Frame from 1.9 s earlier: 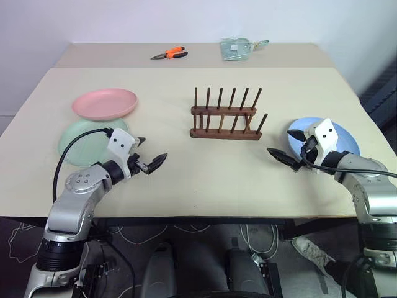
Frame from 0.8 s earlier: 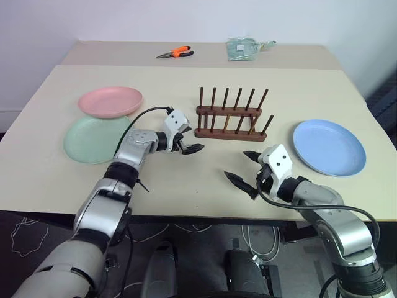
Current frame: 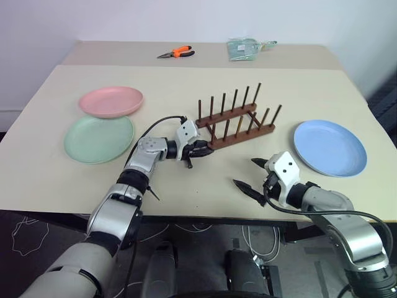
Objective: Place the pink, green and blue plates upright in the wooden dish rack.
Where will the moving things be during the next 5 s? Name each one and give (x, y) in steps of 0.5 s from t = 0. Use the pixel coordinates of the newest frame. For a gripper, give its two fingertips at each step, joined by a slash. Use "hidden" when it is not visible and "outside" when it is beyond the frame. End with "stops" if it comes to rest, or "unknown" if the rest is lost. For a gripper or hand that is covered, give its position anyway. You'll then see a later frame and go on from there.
wooden dish rack: (236, 121) (235, 126) (235, 130) (231, 125) (231, 118) (231, 114) stops
pink plate: (109, 103) (109, 103) (109, 103) (109, 103) (109, 103) (109, 103) (117, 96) (160, 62) (212, 58) (255, 50) (272, 57)
left gripper: (210, 143)/(215, 150) (209, 147)/(214, 152) (208, 150)/(213, 155) (204, 142)/(208, 147) (173, 117)/(185, 123) (106, 82)/(123, 84) (89, 101)/(95, 106) (129, 74)/(134, 73) (175, 69)/(179, 67) (163, 36)/(169, 34) (188, 79)/(198, 89)
right gripper: (233, 179)/(251, 160) (241, 172)/(255, 158) (250, 165)/(259, 156) (256, 149)/(260, 144) (242, 153)/(254, 140) (232, 157)/(249, 139) (226, 153)/(244, 134) (226, 139)/(249, 116) (223, 111)/(236, 103) (235, 84)/(240, 84) (260, 70)/(265, 69)

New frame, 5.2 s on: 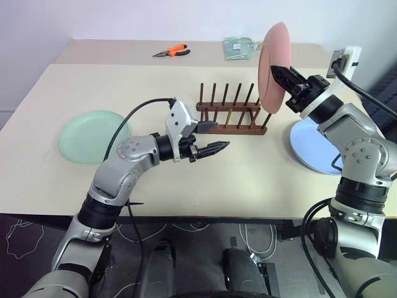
pink plate: (274, 68) (271, 86) (266, 90) stops
green plate: (96, 139) (96, 139) (96, 139) (99, 135) (120, 122) (165, 98) (208, 70) (236, 50) (242, 66) (239, 81) (238, 85)
left gripper: (219, 124)/(230, 143) (219, 135)/(229, 155) (151, 97)/(176, 109) (80, 126)/(95, 126) (94, 127)/(100, 129) (134, 91)/(139, 91) (146, 55)/(157, 53) (133, 73)/(155, 80) (198, 135)/(210, 151) (199, 136)/(211, 152) (204, 135)/(215, 152)
right gripper: (270, 66)/(275, 66) (273, 65)/(277, 65) (318, 35)/(354, 26) (223, 130)/(241, 95) (199, 151)/(209, 124) (196, 129)/(203, 119) (199, 102)/(206, 105) (225, 65)/(236, 65) (233, 56)/(239, 56) (238, 77)/(246, 73) (261, 117)/(278, 106)

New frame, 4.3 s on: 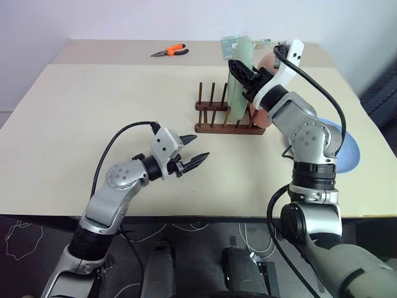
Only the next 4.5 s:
green plate: (240, 79) (239, 83) (237, 88) stops
blue plate: (324, 145) (324, 145) (324, 145) (324, 145) hidden (198, 48) (207, 63) (208, 81) (210, 88) (207, 88)
left gripper: (197, 136)/(210, 152) (202, 135)/(214, 152) (207, 135)/(218, 153) (206, 135)/(218, 152) (199, 134)/(211, 151) (161, 126)/(174, 141) (156, 126)/(170, 140) (161, 127)/(175, 141) (153, 132)/(168, 145) (145, 135)/(159, 147)
right gripper: (228, 61)/(234, 60) (252, 101)/(265, 93) (275, 141)/(296, 126) (282, 159)/(301, 148) outside (196, 14)/(201, 14) (204, 33)/(208, 33) (201, 34)/(209, 34) (259, 70)/(281, 61) (301, 119)/(329, 104)

